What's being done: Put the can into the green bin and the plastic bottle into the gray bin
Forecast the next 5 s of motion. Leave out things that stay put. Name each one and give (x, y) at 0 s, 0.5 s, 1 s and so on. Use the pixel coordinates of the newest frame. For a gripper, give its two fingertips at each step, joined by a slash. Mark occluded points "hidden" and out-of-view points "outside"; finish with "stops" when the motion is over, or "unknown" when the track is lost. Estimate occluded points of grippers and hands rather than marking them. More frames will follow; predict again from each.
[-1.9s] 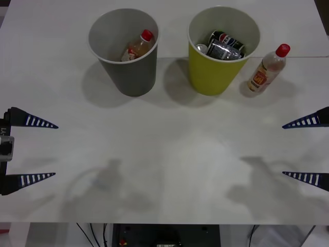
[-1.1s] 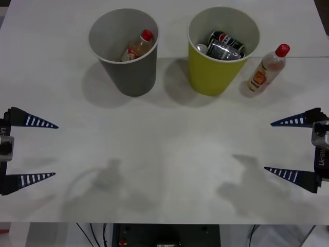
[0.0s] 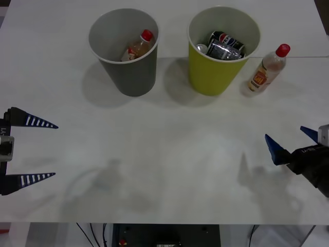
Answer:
clear plastic bottle with red cap: (267, 70) (267, 70) (267, 70) (267, 70) (267, 70) (267, 70) (267, 70) (273, 68) (280, 76) (283, 91) (281, 89)
robot's right gripper: (268, 136)/(301, 129) (268, 122)/(301, 121) (262, 103)/(295, 103) (259, 92)/(291, 92) (254, 80)/(285, 81) (253, 70)/(283, 72) (254, 66)/(280, 68) (265, 68)/(273, 68) (272, 77)/(279, 77) (272, 95)/(279, 93) (278, 105)/(284, 102)

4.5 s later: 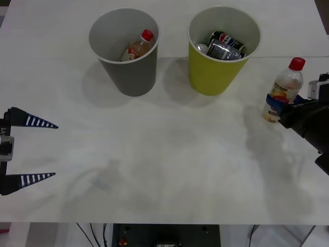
clear plastic bottle with red cap: (283, 91) (281, 89) (278, 87) (273, 83) (223, 47) (172, 18) (133, 4) (117, 6) (111, 29) (109, 45) (109, 45)
robot's right gripper: (272, 94)/(279, 93) (277, 104)/(284, 101) (280, 109)/(286, 106) (258, 91)/(263, 87) (214, 56)/(219, 50) (156, 22)/(162, 16) (119, 3)/outside (103, 7)/(110, 1) (98, 20)/outside (145, 15)/outside (205, 53)/(215, 20)

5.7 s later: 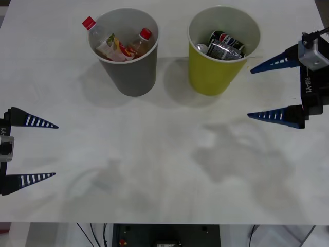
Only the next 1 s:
robot's right gripper: (251, 113)/(254, 74) (271, 151)/(270, 108) (274, 181)/(272, 136)

